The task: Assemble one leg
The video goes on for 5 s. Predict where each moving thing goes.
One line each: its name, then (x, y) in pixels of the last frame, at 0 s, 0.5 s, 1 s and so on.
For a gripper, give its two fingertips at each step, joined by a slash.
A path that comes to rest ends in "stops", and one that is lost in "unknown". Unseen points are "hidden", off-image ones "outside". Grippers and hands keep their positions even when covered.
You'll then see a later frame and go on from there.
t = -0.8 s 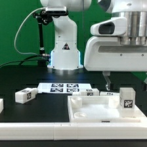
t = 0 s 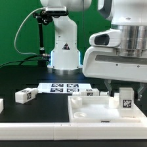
white table leg with tags: (127, 103) (124, 103) (128, 105) stops
gripper: (113, 96)/(135, 98) (118, 96)/(130, 99) (125, 98)/(132, 101) (129, 98)/(129, 101) (126, 99)/(142, 103) (122, 99)/outside (121, 101)/(139, 102) (125, 100)/(135, 102) (131, 100)/(133, 104) (131, 100)/(132, 104) (136, 83)/(140, 89)

